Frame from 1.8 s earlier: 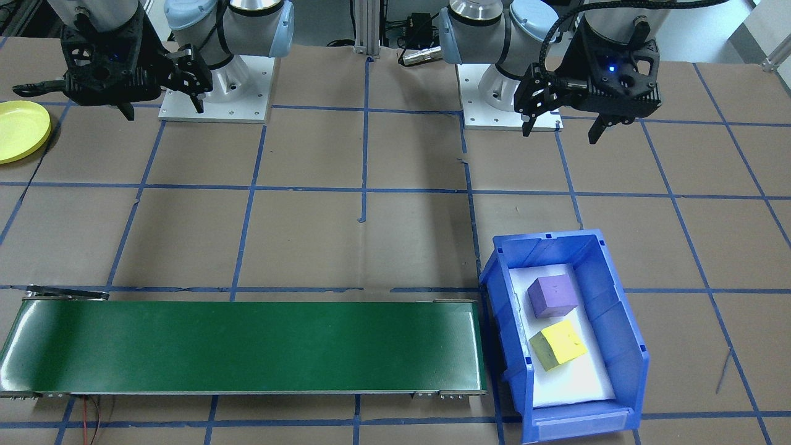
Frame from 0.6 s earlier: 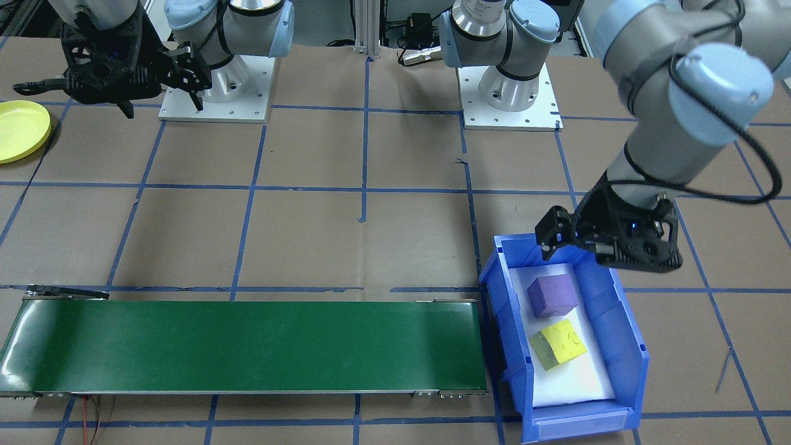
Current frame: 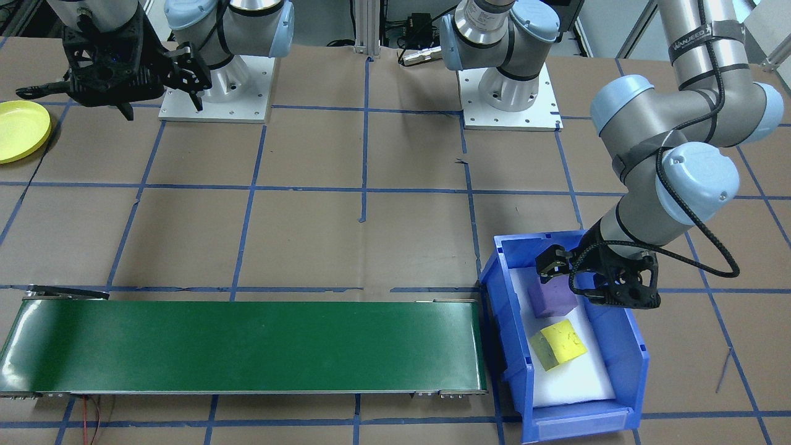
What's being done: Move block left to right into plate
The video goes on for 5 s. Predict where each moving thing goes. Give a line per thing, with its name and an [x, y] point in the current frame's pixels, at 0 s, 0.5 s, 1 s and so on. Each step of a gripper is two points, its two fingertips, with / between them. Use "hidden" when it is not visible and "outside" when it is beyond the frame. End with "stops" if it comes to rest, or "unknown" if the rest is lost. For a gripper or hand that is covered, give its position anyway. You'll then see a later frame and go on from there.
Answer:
purple block: [552, 295] [552, 298] [565, 298] [579, 298] [530, 311] [479, 324] [451, 345] [430, 344] [409, 342] [390, 342] [371, 342]
left gripper: [131, 120]/[200, 111] [131, 120]/[200, 111] [131, 120]/[200, 111] [131, 120]/[200, 111] [130, 124]/[199, 112] [129, 131]/[198, 116] [141, 216]/[209, 194] [156, 273]/[222, 251] [166, 304]/[229, 283] [171, 316]/[231, 295] [178, 323]/[239, 303]
right gripper: [541, 282]/[586, 295] [537, 287]/[576, 301] [549, 289]/[588, 302] [563, 289]/[603, 302] [513, 300]/[552, 311] [460, 311]/[500, 322] [431, 329]/[470, 341] [482, 314]/[534, 323] [519, 316]/[572, 326] [536, 337]/[581, 351] [548, 345]/[588, 360]

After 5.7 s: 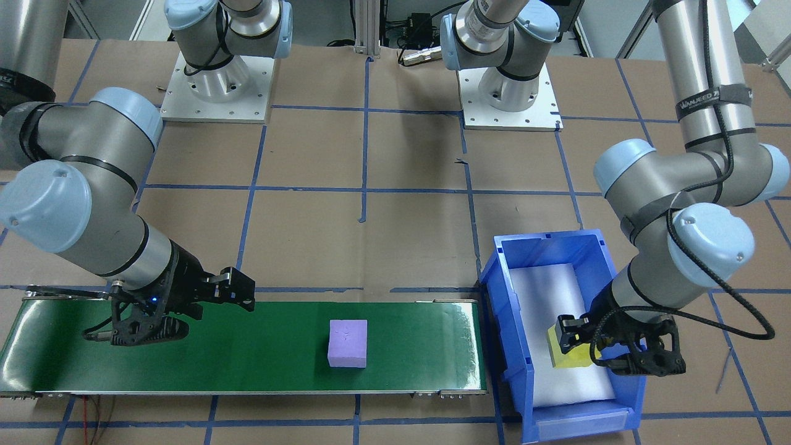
purple block: [347, 342] [325, 342] [303, 342] [281, 343] [260, 344] [240, 345] hidden hidden hidden hidden hidden
yellow block: [571, 346] [530, 345] [489, 343] [454, 343] [442, 344] [430, 345] [410, 345] [391, 345] [371, 345] [351, 345] [331, 345]
left gripper: [189, 329]/[252, 308] [190, 335]/[253, 316] [192, 341]/[255, 325] [195, 346]/[256, 332] [205, 346]/[256, 336] [215, 346]/[256, 340] outside outside outside outside outside
right gripper: [559, 346]/[596, 357] [515, 343]/[552, 354] [472, 339]/[509, 351] [439, 334]/[477, 346] [437, 322]/[481, 333] [437, 310]/[487, 320] [467, 253]/[522, 261] [496, 195]/[557, 203] [526, 138]/[593, 144] stops

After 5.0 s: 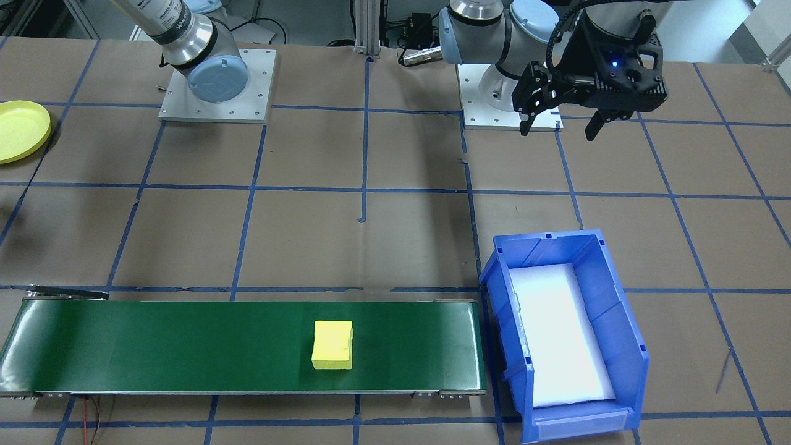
yellow block: [332, 345] [313, 345] [293, 345] [273, 345] [252, 345] [232, 345] [211, 346] [189, 344] [159, 327] [142, 316] hidden
left gripper: outside outside [0, 255]/[26, 248] [27, 270]/[60, 264] [81, 301]/[127, 295] [134, 332]/[193, 325] [148, 342]/[203, 336] [159, 351]/[209, 343] [136, 334]/[182, 319] [124, 324]/[167, 305] outside

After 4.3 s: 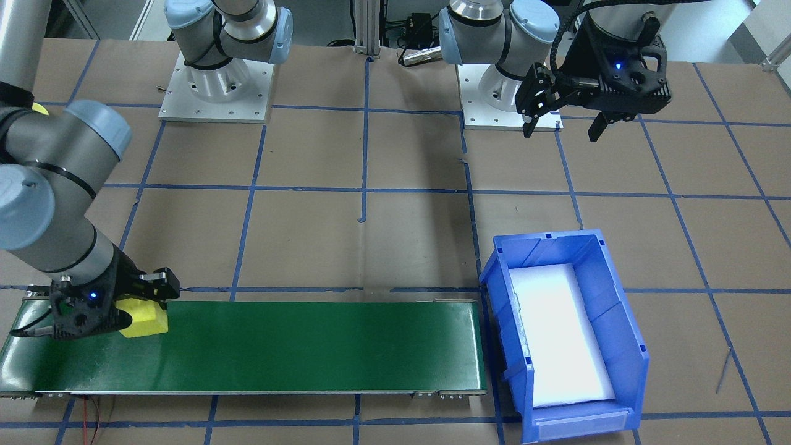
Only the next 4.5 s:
yellow block: [142, 316] hidden hidden hidden [7, 124] stops
left gripper: [124, 324]/[167, 305] outside outside outside [0, 124]/[7, 116] [0, 170]/[22, 165] [46, 217]/[88, 211] [143, 226]/[199, 215] [191, 221]/[254, 208] [196, 204]/[260, 190]

